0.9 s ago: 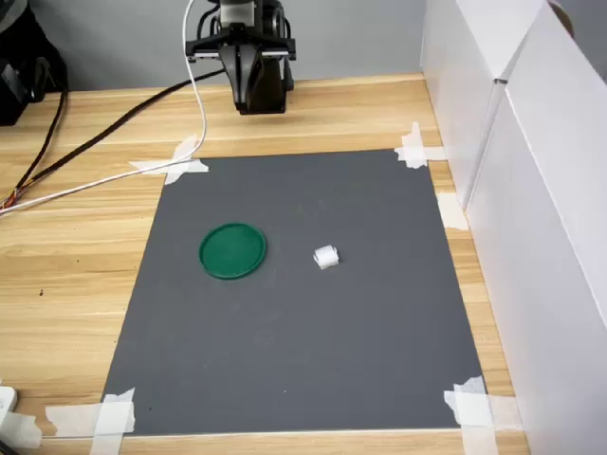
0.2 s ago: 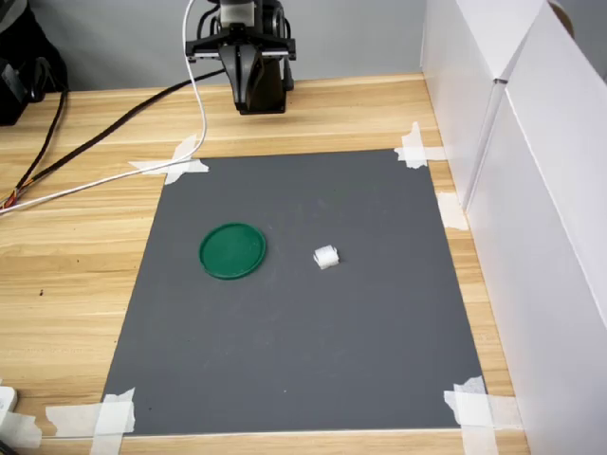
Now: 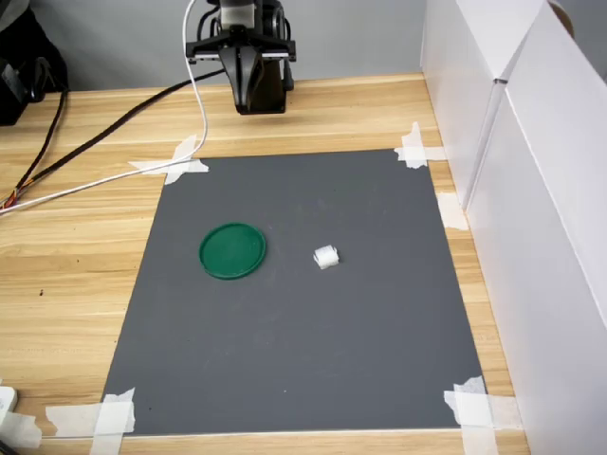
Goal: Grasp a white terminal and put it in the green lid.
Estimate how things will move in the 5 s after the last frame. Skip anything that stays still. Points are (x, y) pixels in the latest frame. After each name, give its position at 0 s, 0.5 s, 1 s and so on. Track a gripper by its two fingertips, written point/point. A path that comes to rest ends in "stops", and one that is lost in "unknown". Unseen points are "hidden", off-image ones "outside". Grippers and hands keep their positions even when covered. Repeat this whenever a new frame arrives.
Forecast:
gripper: (246, 114)/(246, 114) (241, 118)/(241, 118) (205, 140)/(205, 140) (245, 185)/(245, 185) (288, 210)/(288, 210) (314, 216)/(312, 218) (358, 198)/(332, 233) (343, 206)/(323, 247) (341, 223)/(322, 266) (342, 229)/(320, 270) (342, 236)/(320, 276)

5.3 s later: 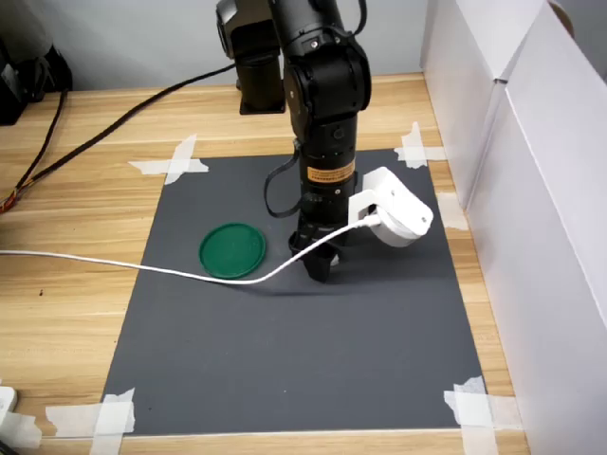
white terminal: (326, 257) (323, 255) (319, 252) (307, 249) (266, 246) (224, 242) (226, 246) (227, 249) stops
gripper: (340, 238)/(318, 277) (337, 246)/(324, 268) (348, 238)/(335, 261) (312, 233)/(295, 258) (253, 229)/(234, 253) (238, 229)/(221, 251) (242, 235)/(224, 257) (250, 229)/(224, 263) (262, 228)/(234, 260) (261, 185)/(260, 186) (223, 77)/(223, 77)

